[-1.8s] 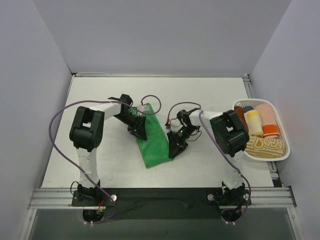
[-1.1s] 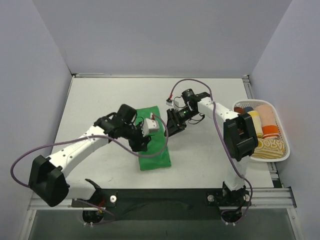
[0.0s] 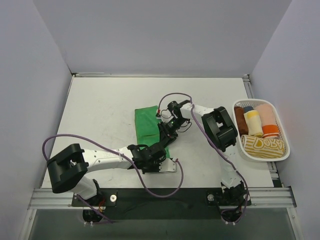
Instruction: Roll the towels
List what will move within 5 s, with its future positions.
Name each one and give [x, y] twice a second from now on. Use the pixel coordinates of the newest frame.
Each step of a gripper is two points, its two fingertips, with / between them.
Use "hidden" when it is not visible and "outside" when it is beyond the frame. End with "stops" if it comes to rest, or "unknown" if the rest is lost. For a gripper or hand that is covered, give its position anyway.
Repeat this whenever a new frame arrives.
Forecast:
green towel: [152, 139] [152, 137] [152, 136] [152, 134] stops
robot's left gripper: [152, 168]/[152, 168] [151, 170]/[151, 170] [148, 146]/[148, 146] [146, 141]/[146, 141] [147, 137]/[147, 137] [147, 133]/[148, 136] [149, 133]/[150, 134] [140, 139]/[143, 138] [140, 132]/[144, 141] [147, 146]/[146, 159] [151, 142]/[150, 152]
robot's right gripper: [160, 147]/[162, 148] [159, 142]/[161, 142] [164, 132]/[168, 132] [162, 135]/[165, 136] [161, 134]/[164, 136] [160, 144]/[162, 145] [160, 143]/[162, 144] [158, 144]/[160, 145] [155, 139]/[158, 140] [155, 142]/[158, 142] [156, 144]/[158, 145]

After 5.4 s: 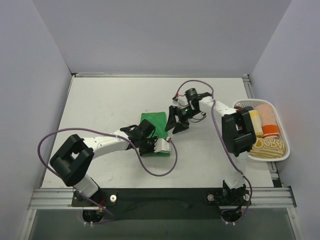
green towel: [154, 135] [154, 134] [152, 137] [151, 138] [151, 138] [148, 139] [147, 142] [149, 146] [150, 145] [151, 145] [152, 146]
robot's left gripper: [152, 151]/[152, 154] [151, 151]/[151, 152] [150, 154]/[150, 154] [149, 153]/[150, 153] [149, 153]/[149, 153] [135, 144]/[137, 143] [102, 113]/[110, 120] [132, 140]/[134, 157] [146, 149]/[145, 161] [147, 156]/[147, 159] [150, 159]/[149, 162]
robot's right gripper: [165, 131]/[173, 133] [187, 141]/[194, 135] [173, 153]/[176, 144] [156, 160]/[156, 146] [156, 154]/[156, 151] [152, 153]/[152, 151] [152, 159]/[152, 157] [152, 159]/[153, 160] [152, 159]/[153, 159] [152, 157]/[153, 158] [162, 135]/[167, 136]

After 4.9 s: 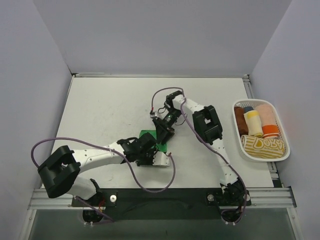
robot's left gripper: [150, 159]/[149, 163] [150, 156]/[149, 158] [150, 154]/[150, 155] [150, 154]/[150, 154] [150, 153]/[151, 153] [146, 150]/[149, 150] [116, 121]/[119, 122] [119, 129]/[122, 138] [146, 139]/[142, 151] [150, 144]/[149, 147] [150, 152]/[149, 156]
robot's right gripper: [158, 143]/[162, 144] [188, 121]/[193, 119] [189, 142]/[193, 134] [163, 153]/[164, 142] [157, 155]/[157, 146] [156, 151]/[156, 149] [154, 150]/[155, 147] [154, 148]/[155, 147] [155, 148]/[155, 147] [155, 146]/[156, 146] [162, 129]/[164, 129]

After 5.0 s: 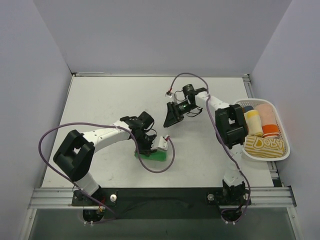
green towel: [151, 151] [151, 149] [151, 149] [150, 149] [147, 148] [147, 148] [147, 148] [147, 145] stops
robot's left gripper: [150, 153]/[149, 156] [150, 148]/[150, 150] [150, 148]/[150, 149] [149, 149]/[150, 150] [135, 138]/[137, 137] [121, 132]/[125, 140] [145, 137]/[144, 152] [147, 143]/[146, 148] [147, 140]/[146, 143] stops
robot's right gripper: [164, 127]/[166, 127] [183, 126]/[186, 124] [163, 152]/[165, 141] [157, 154]/[158, 146] [154, 151]/[155, 146] [154, 149]/[155, 146] [153, 148]/[154, 146] [157, 144]/[159, 141] [172, 129]/[175, 124] [163, 154]/[163, 147] [151, 156]/[151, 142]

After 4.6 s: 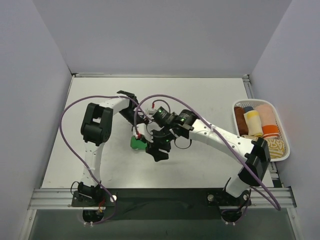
green towel: [146, 143] [146, 143] [146, 142] [147, 143] [147, 144] [147, 145] [148, 145] [154, 141] [175, 130] [220, 111] [265, 116]
robot's left gripper: [146, 141]/[147, 142] [146, 141]/[147, 142] [147, 141]/[147, 142] [147, 141]/[147, 143] [148, 143]/[148, 144] [148, 143]/[148, 143] [147, 140]/[147, 141] [119, 115]/[124, 122] [125, 104]/[132, 115] [134, 105]/[141, 118] [137, 107]/[144, 119]
robot's right gripper: [156, 160]/[155, 148] [152, 157]/[152, 142] [151, 156]/[150, 141] [151, 151]/[151, 135] [151, 150]/[151, 138] [151, 152]/[151, 140] [151, 149]/[151, 142] [156, 147]/[158, 141] [174, 130]/[179, 128] [222, 114]/[229, 112] [264, 120]/[272, 120]

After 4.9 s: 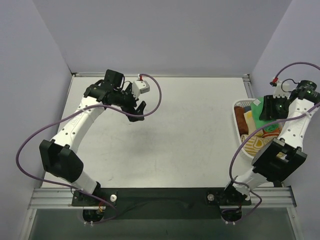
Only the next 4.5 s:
green towel: [265, 115] [267, 119] [268, 120] [276, 117] [269, 120] [266, 120] stops
robot's left gripper: [137, 106]/[144, 119] [136, 107]/[144, 119] [136, 109]/[143, 121] [135, 110]/[142, 122] [135, 110]/[142, 122] [134, 112]/[141, 124] [133, 112]/[141, 124] [132, 111]/[140, 124] [122, 101]/[133, 110] [105, 110]/[117, 114]
robot's right gripper: [260, 119]/[268, 118] [266, 123]/[273, 123] [263, 124]/[269, 125] [273, 121]/[281, 122] [267, 123]/[274, 122] [262, 123]/[270, 122] [260, 123]/[271, 123] [259, 122]/[273, 122] [254, 114]/[274, 111] [206, 124]/[221, 118]

